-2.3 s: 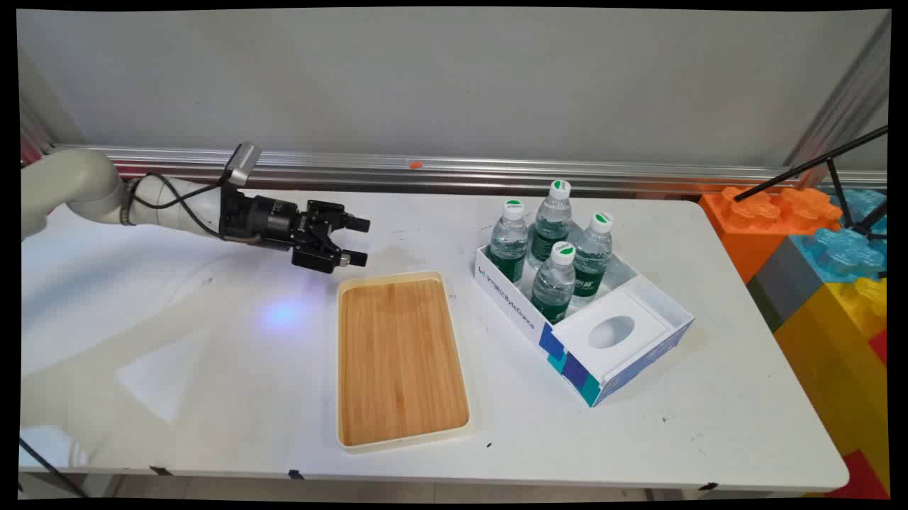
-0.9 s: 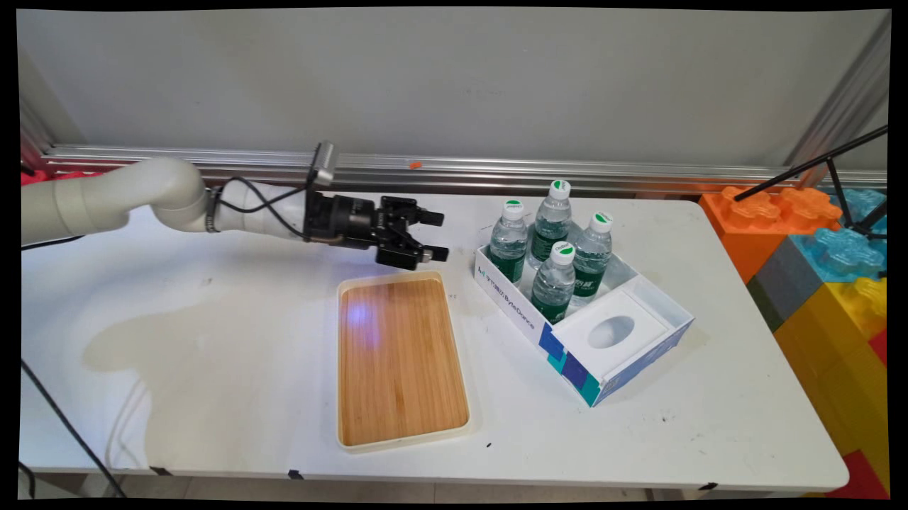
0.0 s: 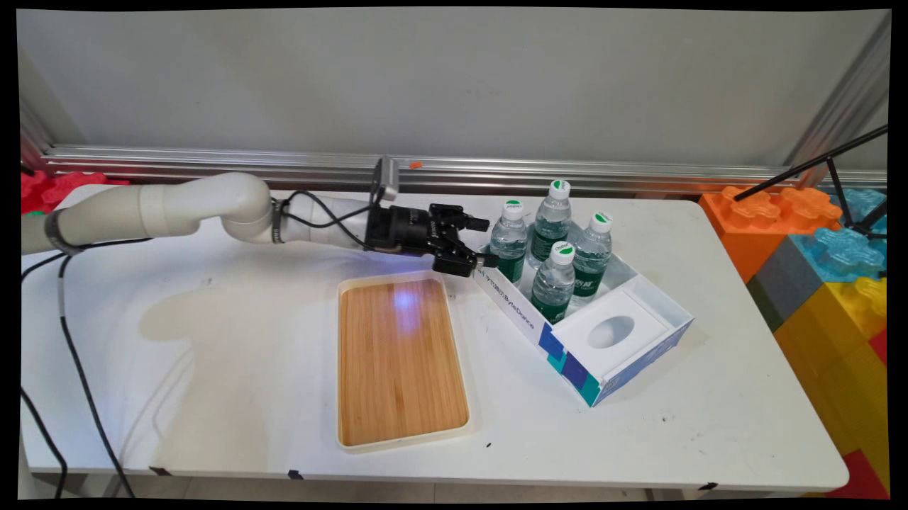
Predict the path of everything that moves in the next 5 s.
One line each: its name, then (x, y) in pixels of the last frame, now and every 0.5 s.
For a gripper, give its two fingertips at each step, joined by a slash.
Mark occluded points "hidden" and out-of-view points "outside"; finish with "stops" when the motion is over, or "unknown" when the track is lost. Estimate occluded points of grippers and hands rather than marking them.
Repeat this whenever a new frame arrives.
water bottle with green label: (508, 246) (508, 246) (509, 246) (510, 244) (507, 235) (504, 226) (470, 245) (435, 262) (416, 268) (426, 258) (449, 232)
water bottle with green label: (550, 227) (550, 227) (550, 227) (549, 227) (546, 227) (544, 228) (517, 238) (491, 245) (477, 248) stops
water bottle with green label: (590, 261) (590, 261) (590, 261) (589, 261) (587, 261) (585, 261) (563, 268) (540, 271) (527, 272) stops
water bottle with green label: (553, 289) (553, 289) (553, 289) (553, 289) (551, 291) (549, 292) (536, 305) (518, 312) (506, 314) stops
white organizer box: (582, 310) (582, 310) (582, 310) (581, 310) (579, 311) (578, 312) (558, 318) (535, 322) (523, 323) stops
wooden tray: (400, 361) (400, 361) (400, 361) (400, 361) (400, 361) (400, 361) (395, 363) (379, 368) (368, 371) stops
black two-finger gripper: (488, 225)/(497, 261) (502, 229)/(513, 263) (514, 231)/(524, 261) (519, 230)/(527, 251) (518, 222)/(525, 243) (518, 214)/(524, 234) (480, 233)/(484, 254) (441, 250)/(443, 273) (421, 257)/(422, 280) (433, 247)/(435, 269) (458, 224)/(461, 244)

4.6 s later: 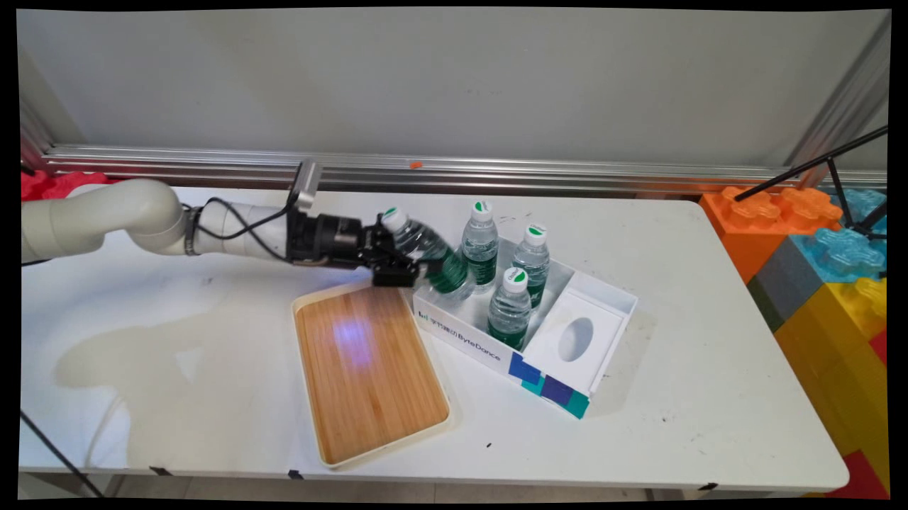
water bottle with green label: (430, 255) (454, 226) (453, 218) (450, 212) (432, 210) (411, 208) (390, 220) (364, 238) (356, 244) (350, 249) (343, 254)
black two-finger gripper: (437, 244)/(440, 266) (464, 218)/(466, 238) (463, 212)/(466, 232) (460, 206)/(463, 226) (444, 204)/(446, 224) (425, 203)/(425, 222) (404, 213)/(403, 232) (380, 230)/(376, 251) (372, 235)/(369, 256) (365, 238)/(362, 261) (357, 242)/(356, 265)

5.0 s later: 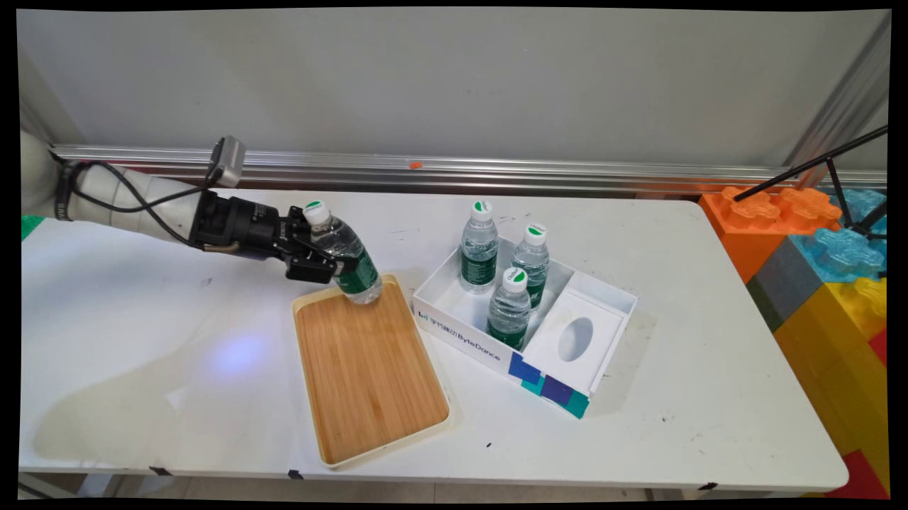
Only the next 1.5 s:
water bottle with green label: (343, 254) (354, 258) (365, 262) (369, 265)
black two-finger gripper: (357, 242)/(356, 265) (366, 245)/(366, 268) (375, 248)/(376, 271) (379, 252)/(381, 275)

